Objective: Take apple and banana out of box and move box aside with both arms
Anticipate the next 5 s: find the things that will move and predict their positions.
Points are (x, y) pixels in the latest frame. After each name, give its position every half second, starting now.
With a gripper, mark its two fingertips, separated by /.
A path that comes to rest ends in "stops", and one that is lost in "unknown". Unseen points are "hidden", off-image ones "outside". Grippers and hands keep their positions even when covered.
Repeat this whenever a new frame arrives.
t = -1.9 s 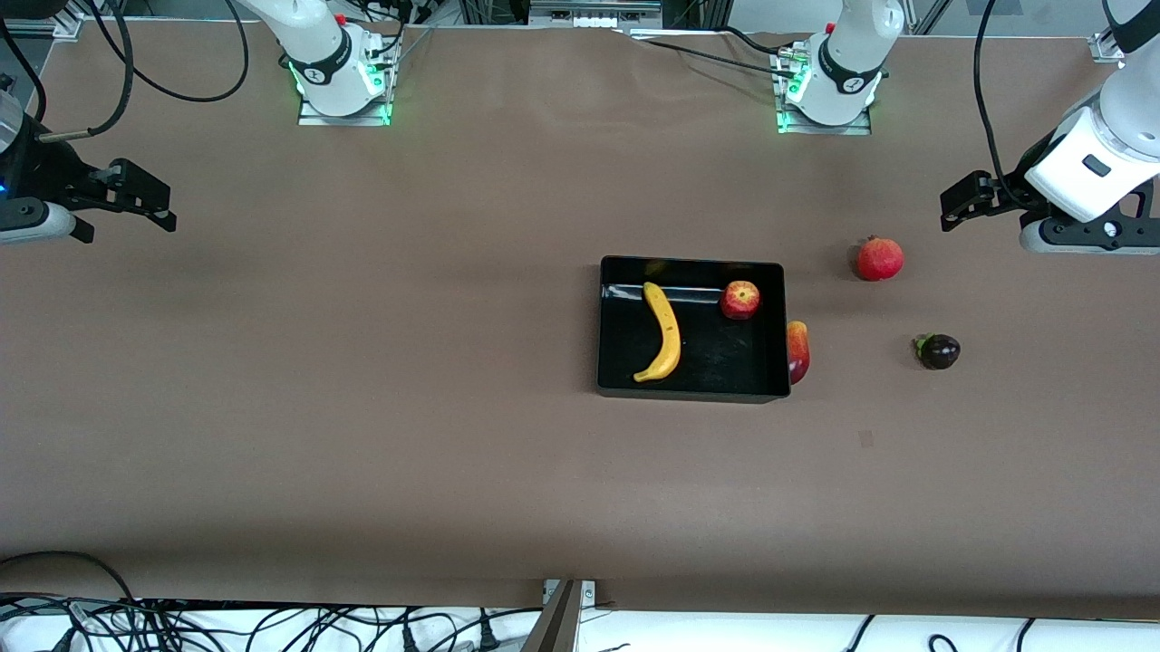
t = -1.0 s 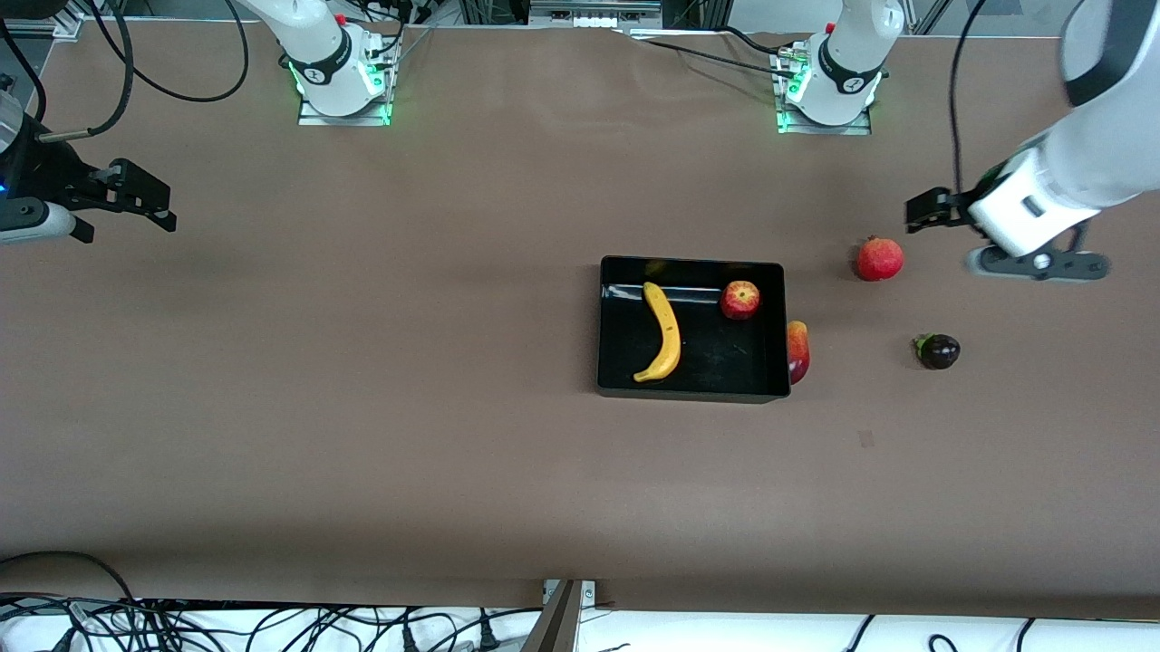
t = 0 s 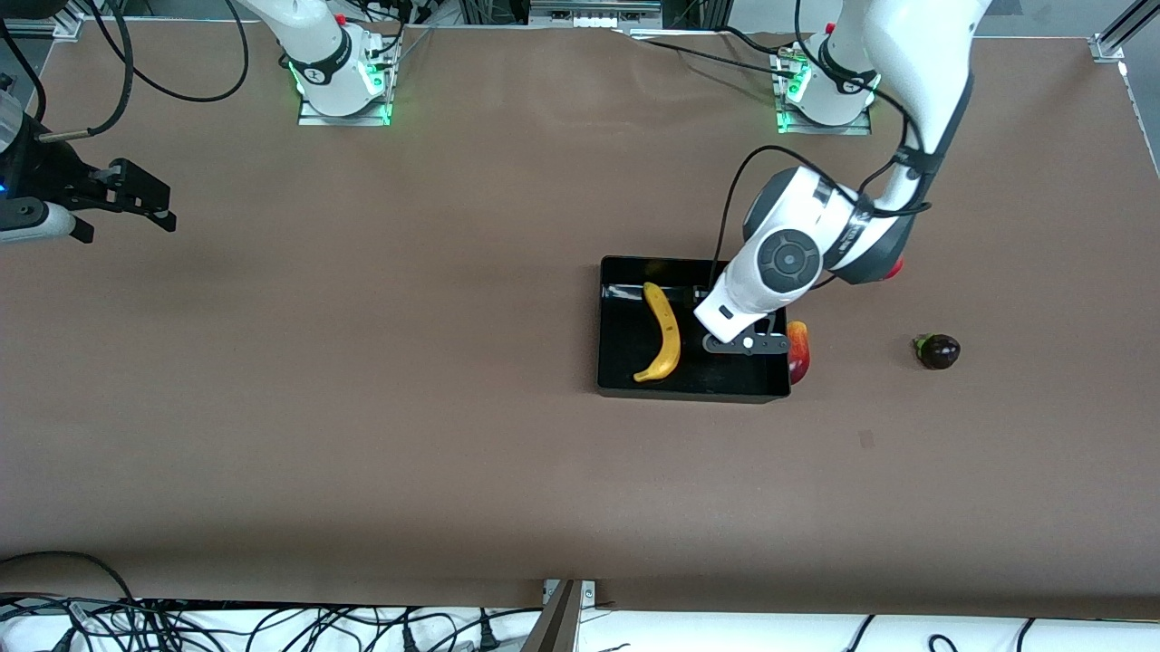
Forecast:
small red-yellow apple: hidden hidden hidden hidden hidden (867, 296) (847, 296) hidden (841, 295) stops
robot's left gripper: (700, 304)/(750, 304) (715, 302)/(764, 300) (717, 304)/(765, 302) (722, 309)/(758, 306) (774, 308)/(814, 303) (856, 307)/(895, 308) (824, 299)/(864, 302) (822, 307)/(876, 311) (700, 293)/(753, 303) (654, 317)/(701, 324) (647, 318)/(693, 323)

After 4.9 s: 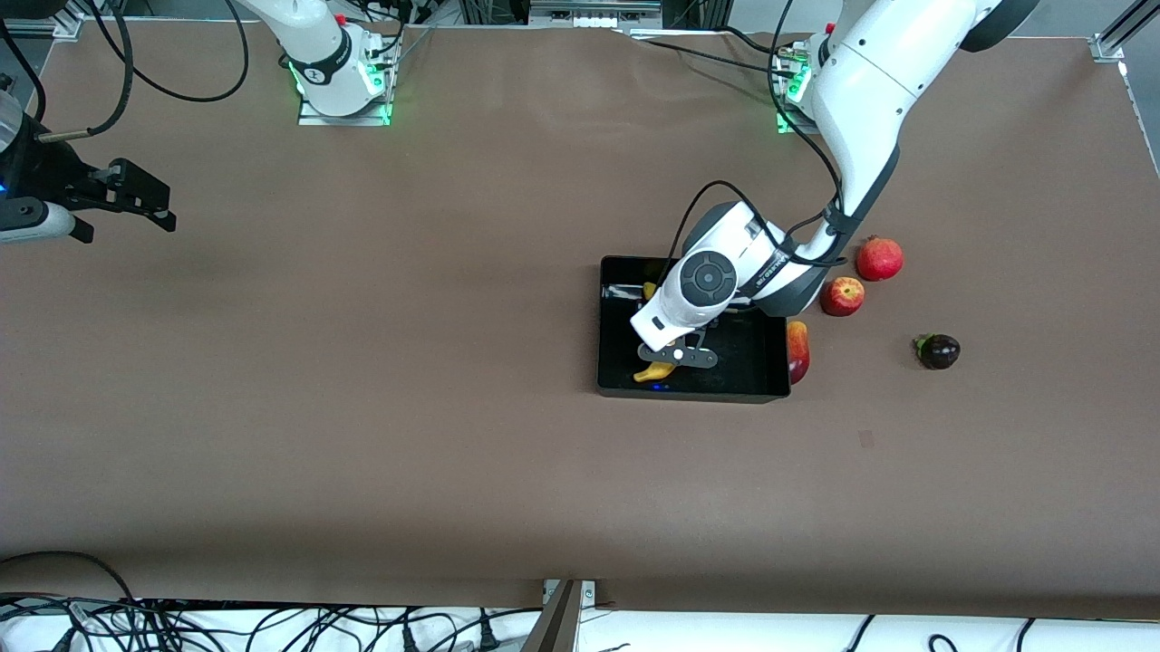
yellow banana: (663, 333) (662, 332) (695, 328) (758, 340) (838, 369) (871, 381) stops
black rectangular box: (692, 328) (692, 328) (692, 328) (692, 328) (692, 328) (692, 328) (692, 328) (692, 328) (692, 328) (689, 330) (661, 348)
robot's left gripper: (646, 318)/(692, 323) (660, 321)/(681, 323) (687, 323)/(706, 323) (801, 341)/(822, 338) (880, 372)/(899, 372) (868, 373)/(896, 375) (886, 366)/(948, 370) (949, 310)/(1023, 310) (974, 270)/(1048, 265) (972, 253)/(1044, 249) (968, 253)/(1041, 250)
robot's right gripper: (94, 236)/(170, 226) (94, 236)/(170, 226) (94, 236)/(170, 226) (94, 236)/(170, 226) (95, 236)/(170, 226) (181, 269)/(248, 254) (331, 284)/(389, 271) (502, 282)/(555, 286) (578, 295)/(625, 302) (592, 303)/(616, 305) (595, 310)/(597, 311)

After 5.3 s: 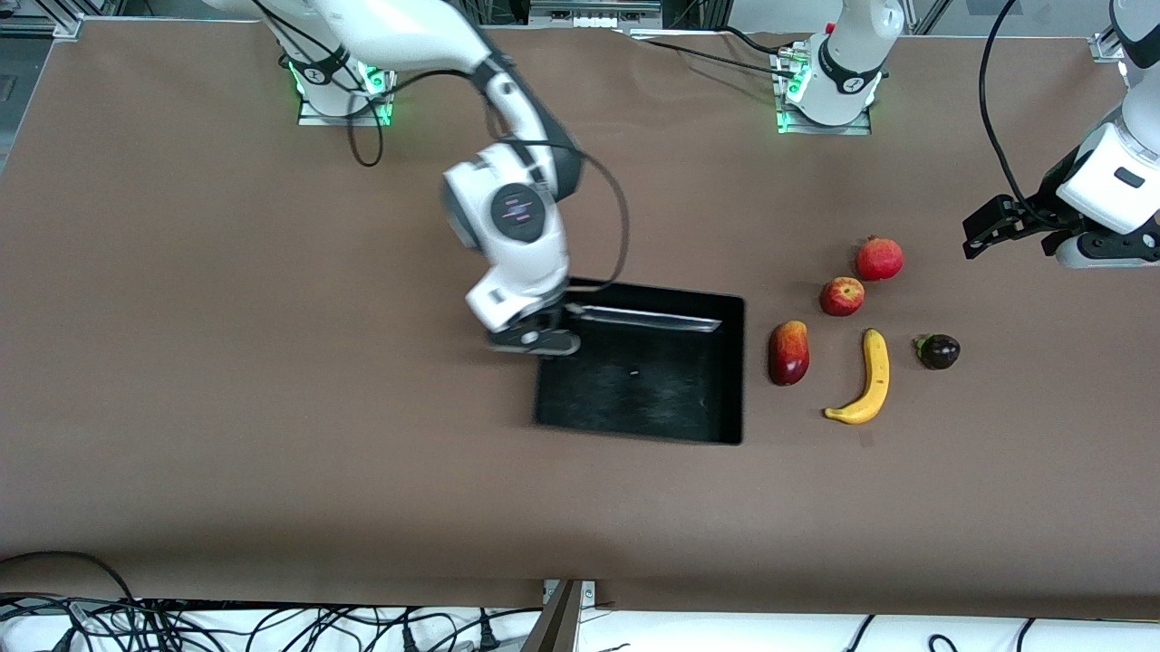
black rectangular box: (642, 360) (484, 381) (422, 357) (360, 333) (323, 321) (324, 326) (350, 328) stops
robot's right gripper: (543, 330)/(545, 330) (385, 358)/(387, 358) (291, 327)/(293, 327) (254, 311)/(256, 310) (251, 307)/(252, 307) (253, 309)/(257, 309) (252, 332)/(286, 327) (242, 329)/(294, 323) (190, 284)/(255, 276) (164, 261)/(232, 252) (148, 236)/(218, 224)

